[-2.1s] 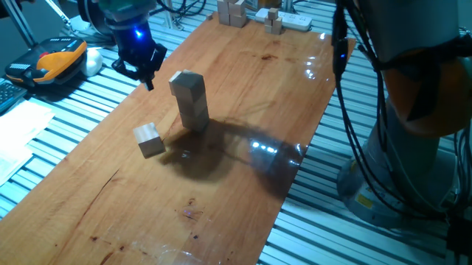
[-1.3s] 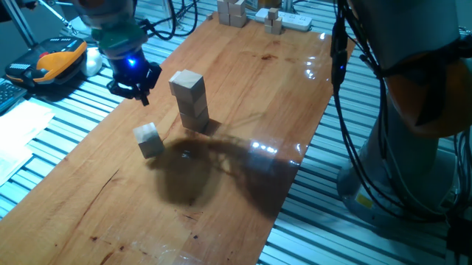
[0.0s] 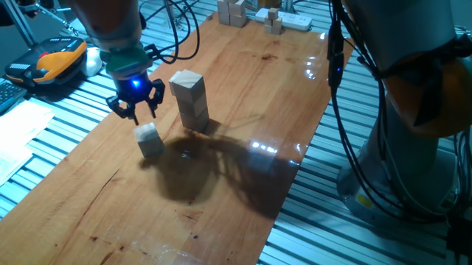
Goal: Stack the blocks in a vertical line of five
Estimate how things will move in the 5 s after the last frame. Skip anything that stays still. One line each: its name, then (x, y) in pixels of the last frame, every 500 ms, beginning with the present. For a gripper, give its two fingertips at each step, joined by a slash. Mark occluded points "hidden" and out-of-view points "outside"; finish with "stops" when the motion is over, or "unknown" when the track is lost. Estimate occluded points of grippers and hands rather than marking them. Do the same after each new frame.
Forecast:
gripper: (138, 120)/(152, 115) (136, 124)/(154, 117) (133, 128)/(158, 119) (134, 130)/(159, 120) (133, 131)/(161, 120) stops

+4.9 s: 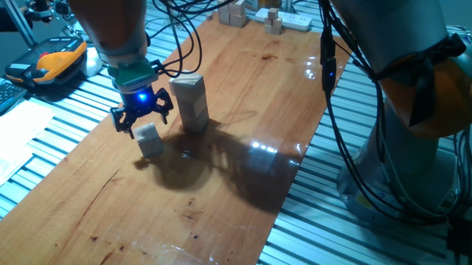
gripper: (133, 134)/(163, 121) (131, 134)/(162, 122) (128, 136)/(158, 123) (130, 135)/(154, 125) (127, 136)/(157, 123) (127, 136)/(157, 123) (127, 137)/(158, 124) (128, 137)/(158, 125) (129, 137)/(158, 125) (132, 139)/(159, 128) (134, 139)/(157, 129)

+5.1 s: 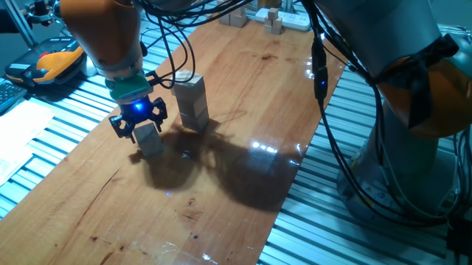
wooden cube: (149, 140) (149, 140) (149, 139) (145, 135) (143, 127) (143, 117) (144, 108) (145, 99) (149, 89) (156, 82) (164, 73)
gripper: (134, 139)/(157, 129) (136, 138)/(156, 130) (136, 138)/(156, 130) (134, 134)/(153, 126) (130, 127)/(150, 118) (130, 116)/(151, 107) (132, 106)/(152, 96) (133, 100)/(152, 89) (138, 89)/(155, 77) (146, 83)/(161, 70) (156, 74)/(169, 61)

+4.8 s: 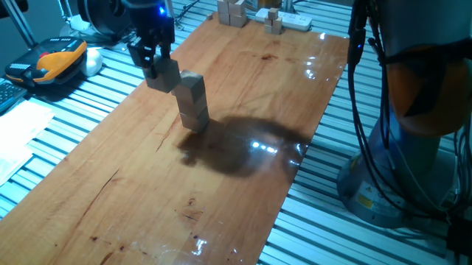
wooden cube: (162, 74) (167, 71) (173, 70) (176, 67) (181, 67) (184, 67) stops
gripper: (153, 76)/(166, 64) (159, 72)/(171, 60) (165, 72)/(177, 59) (168, 68)/(180, 56) (173, 68)/(185, 56) (176, 68)/(188, 56) stops

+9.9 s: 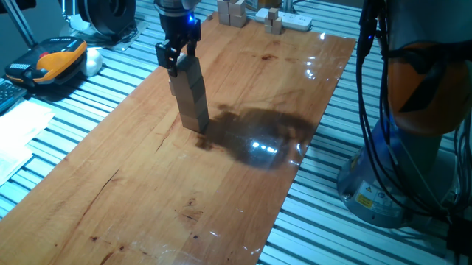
gripper: (175, 74)/(191, 59) (172, 71)/(192, 53) (171, 64)/(192, 47) (176, 60)/(193, 46) (179, 59)/(190, 51) (182, 56)/(184, 54) stops

